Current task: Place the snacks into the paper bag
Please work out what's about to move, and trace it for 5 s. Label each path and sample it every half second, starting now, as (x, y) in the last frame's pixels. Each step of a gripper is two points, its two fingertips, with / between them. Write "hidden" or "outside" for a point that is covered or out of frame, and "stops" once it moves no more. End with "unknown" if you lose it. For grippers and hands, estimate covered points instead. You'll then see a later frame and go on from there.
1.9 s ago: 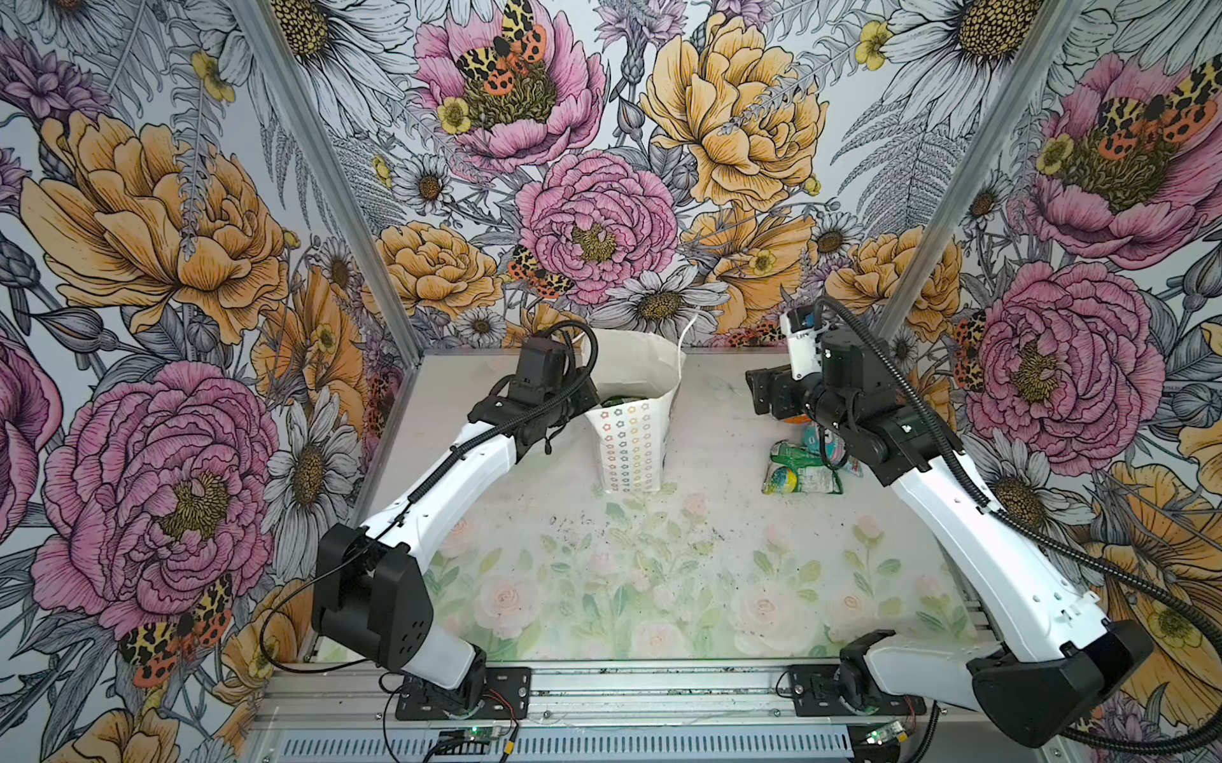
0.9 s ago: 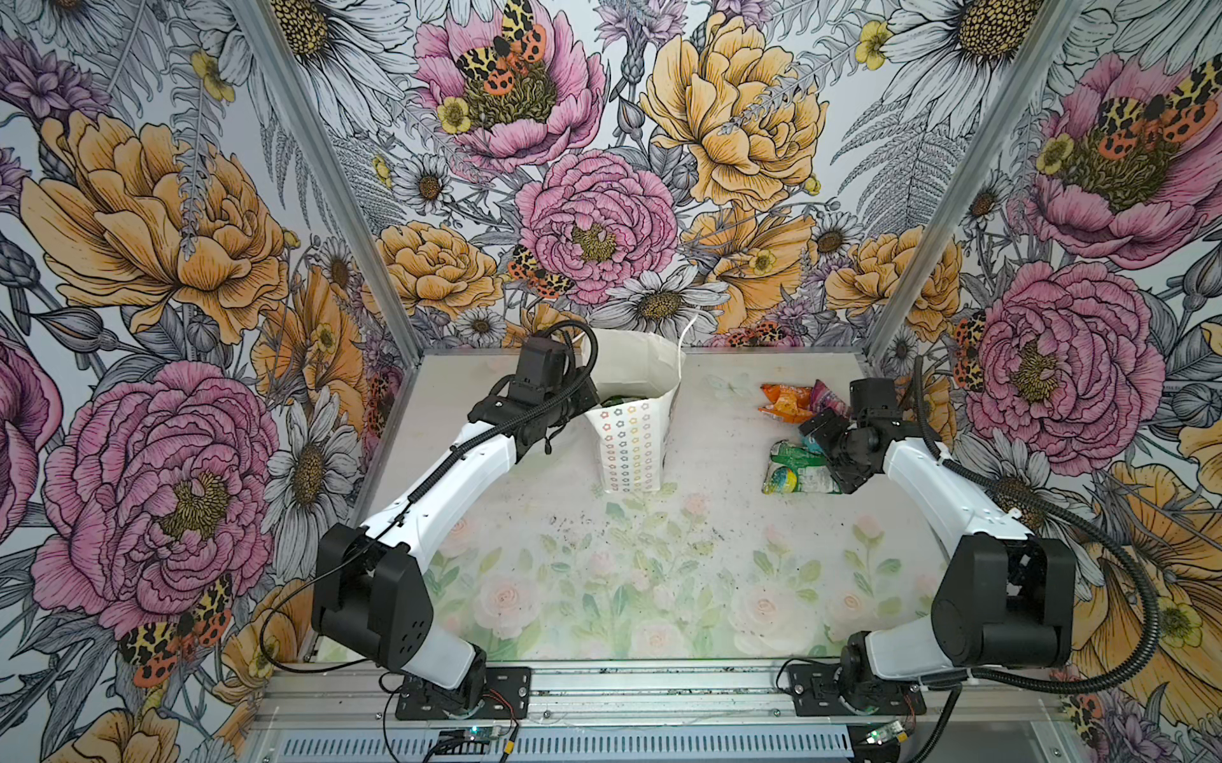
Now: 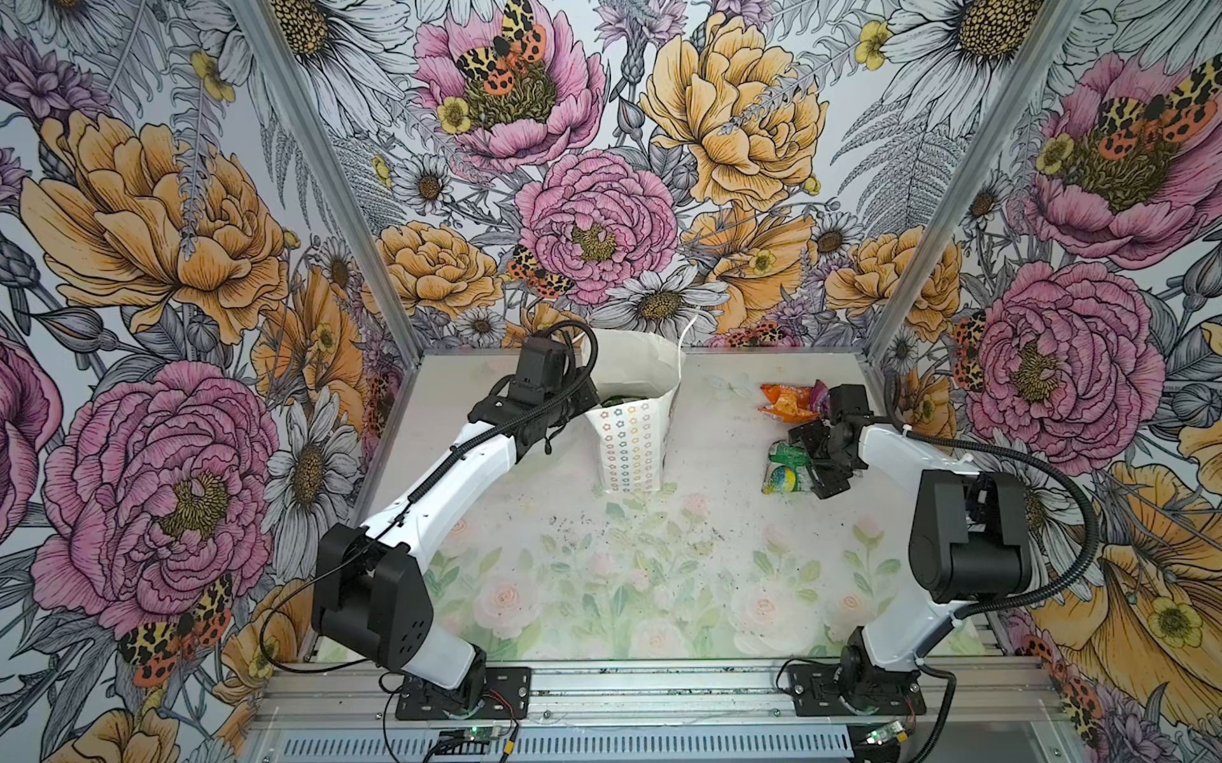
green snack packet: (800, 469) (792, 469) (789, 469) (782, 434) (763, 352) (715, 272) (656, 268) (640, 303) (628, 340) (621, 362) (613, 395)
right gripper: (791, 433)/(817, 494) (787, 444)/(810, 486) (785, 448)/(798, 471) (774, 415)/(782, 428) (760, 343)/(766, 354) (710, 266)/(717, 278) (648, 261)/(656, 273) (633, 298)/(640, 310) (622, 334)/(628, 345) (619, 357)/(626, 370) (617, 357)/(636, 387)

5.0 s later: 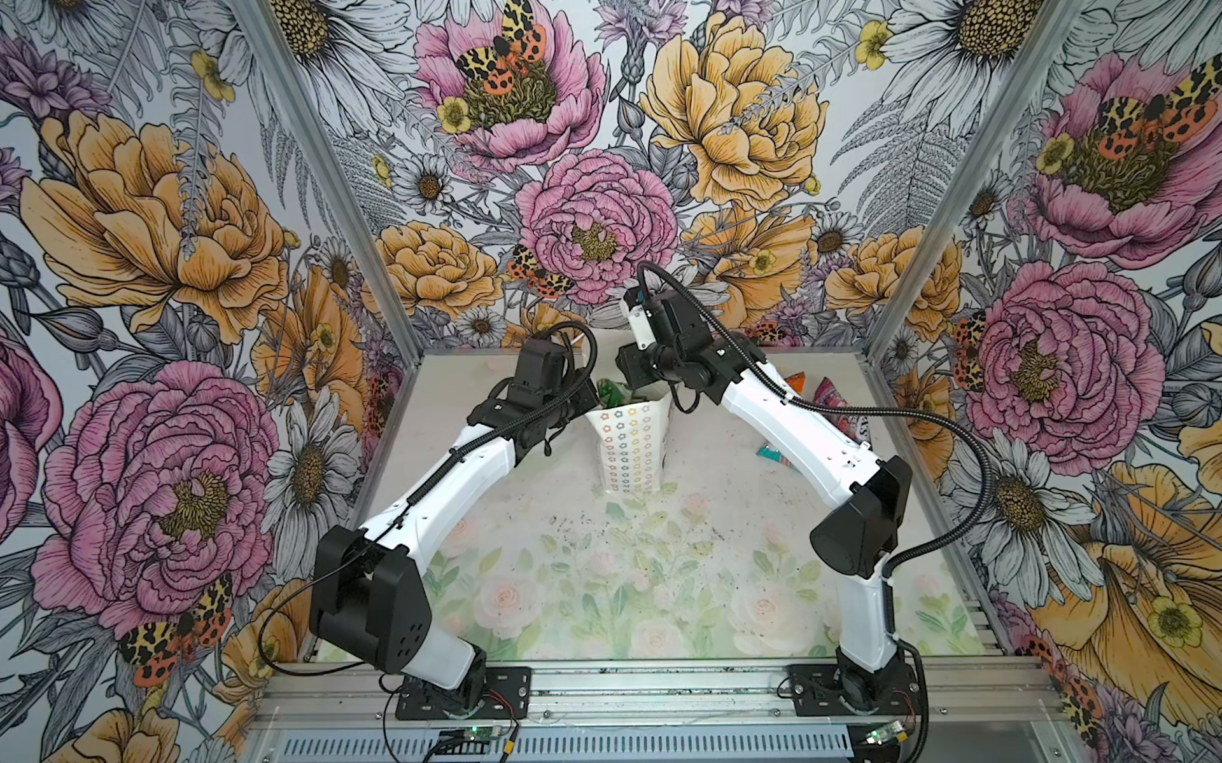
right gripper: (617, 357)/(636, 387) (620, 349)/(637, 380) (649, 344)/(664, 378) (704, 357)/(709, 394) (782, 371)/(775, 406) (826, 417)/(842, 472) (809, 429)/(823, 493) (802, 424)/(812, 487) (802, 423)/(810, 483) (801, 426)/(808, 476) (800, 435)/(805, 462)

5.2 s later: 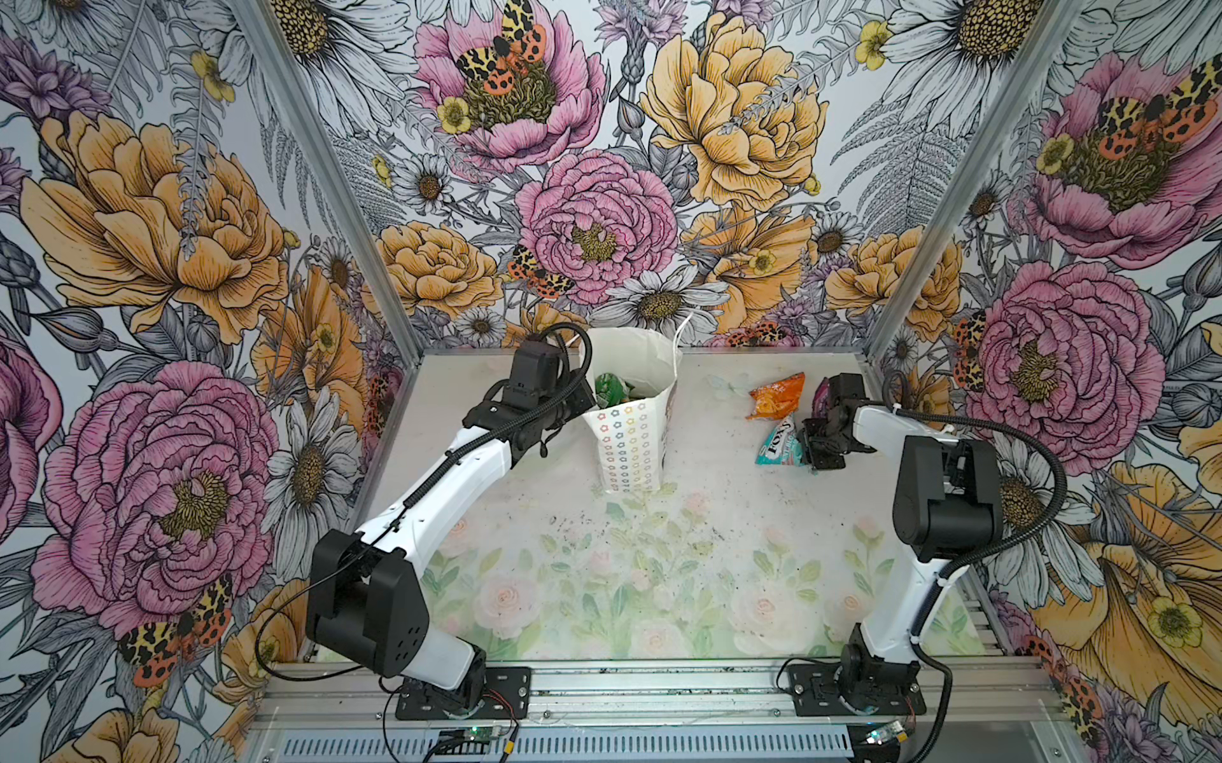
teal snack packet: (787, 444) (802, 399) (798, 322) (748, 267) (651, 288) (609, 317) (623, 317) (628, 340) (626, 379) (626, 395) (625, 400)
right gripper: (800, 439)/(804, 456) (812, 389)/(815, 402) (804, 311)/(808, 326) (747, 248)/(752, 263) (647, 277)/(653, 290) (603, 305)/(609, 317) (620, 305)/(625, 317) (626, 326)/(633, 339) (626, 361)/(634, 376) (624, 365)/(642, 395) (623, 370)/(644, 401)

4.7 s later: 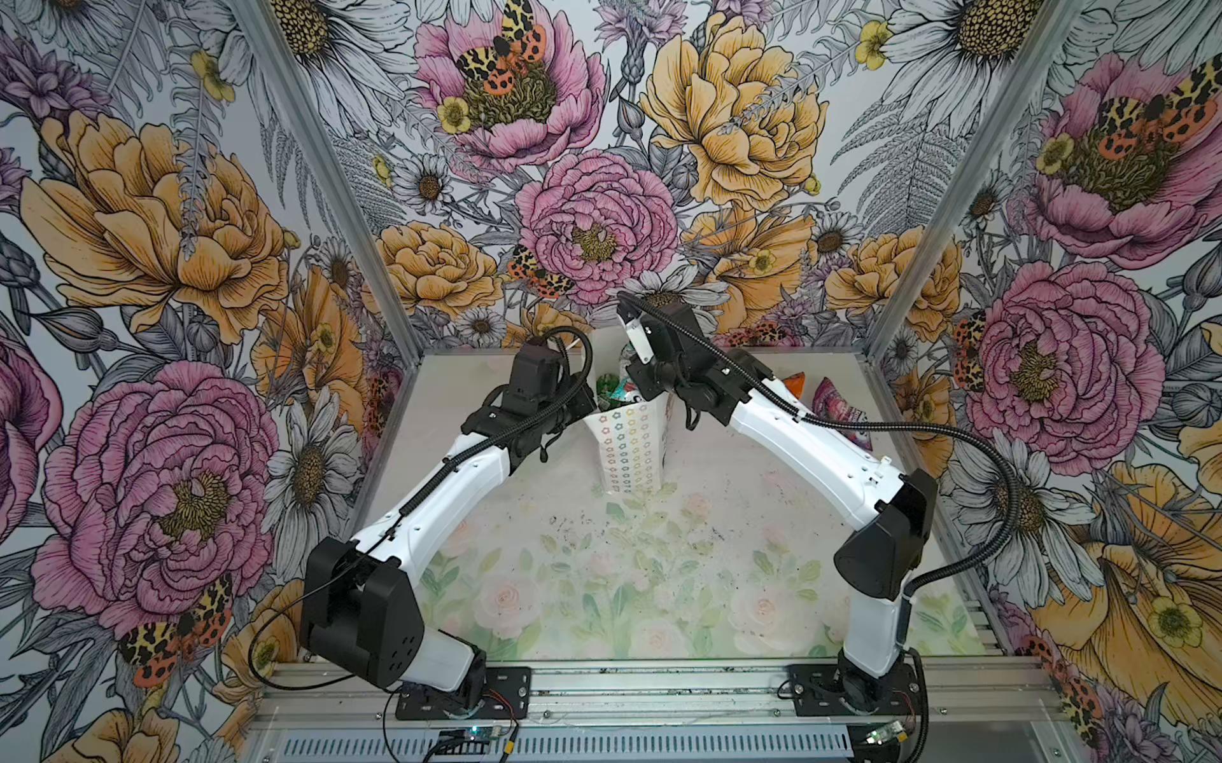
right gripper: (624, 366)/(644, 397) (623, 372)/(644, 403) (622, 371)/(643, 403) (625, 363)/(645, 397) (692, 337)/(700, 374) (768, 328)/(764, 363) (800, 343)/(789, 371) (783, 364)/(812, 389) (772, 368)/(804, 398) (769, 376)/(794, 401) (767, 384)/(784, 403)

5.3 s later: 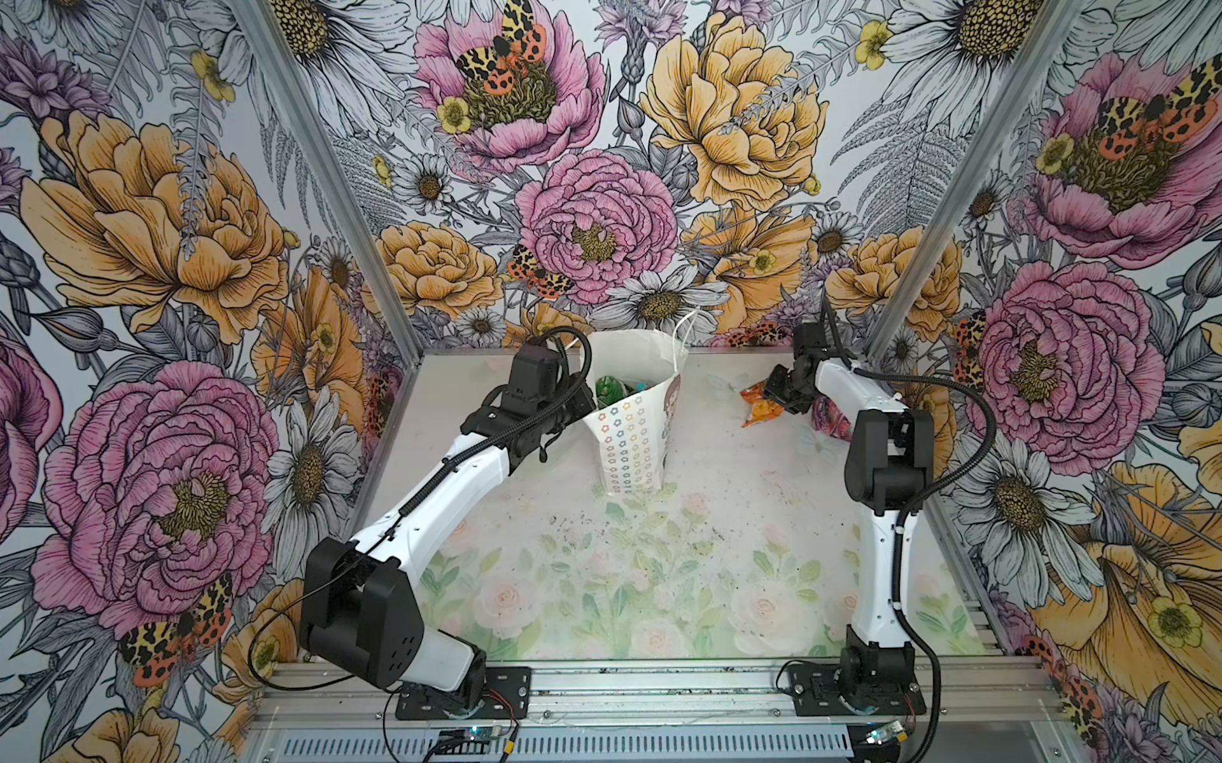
orange snack packet: (766, 401) (763, 381) (758, 351) (737, 287) (683, 278) (643, 305) (629, 328) (626, 345) (631, 354) (636, 362) (639, 374)
right gripper: (766, 389)/(777, 404) (764, 369)/(773, 382) (758, 339)/(766, 351) (734, 282)/(742, 293) (683, 276)/(688, 288) (643, 300)/(648, 312) (626, 323)/(633, 334) (623, 341)/(631, 352) (629, 349)/(637, 360) (636, 357)/(644, 368) (638, 365)/(652, 385)

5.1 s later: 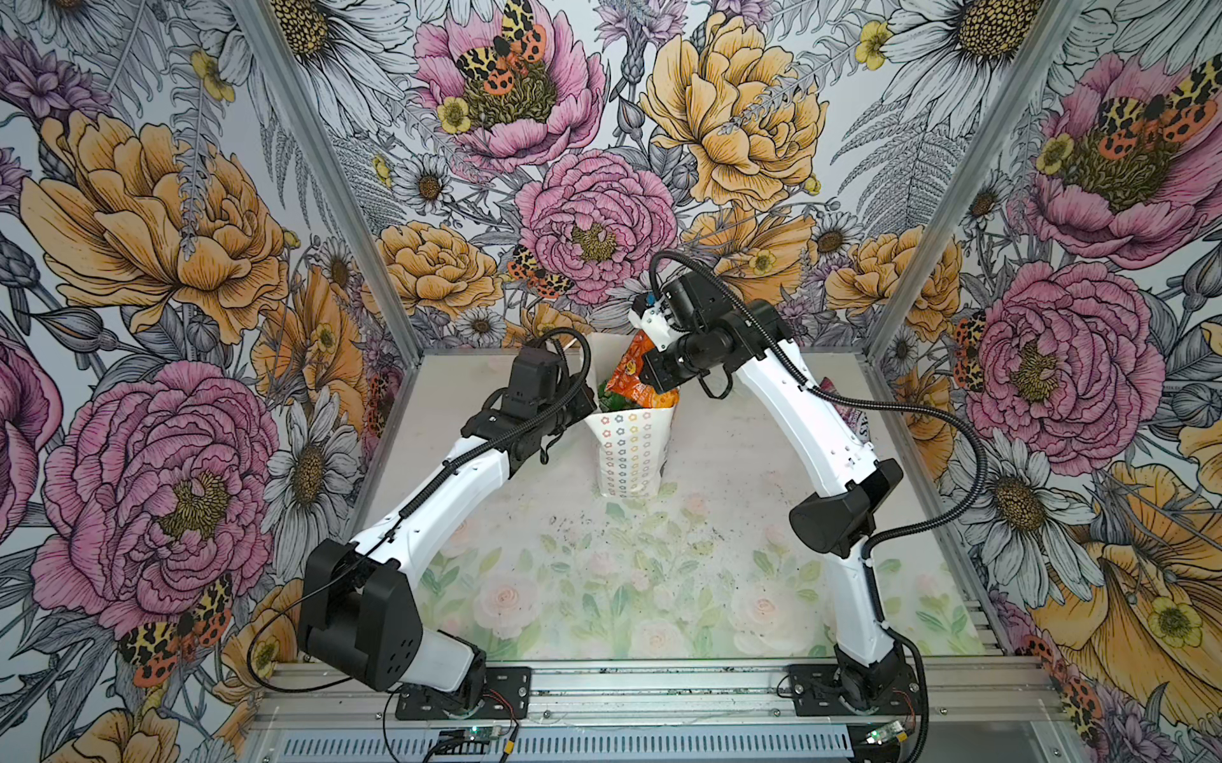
orange snack packet: (640, 376) (655, 381) (653, 404) hidden hidden hidden hidden hidden hidden hidden hidden
right gripper: (638, 366)/(653, 387) (636, 364)/(655, 393) (627, 357)/(646, 384) (639, 347)/(659, 376) (708, 319)/(720, 354) (804, 319)/(800, 354) (850, 347)/(852, 388) (853, 373)/(876, 431) (860, 378)/(875, 443) (853, 383)/(868, 444) (850, 383)/(861, 441)

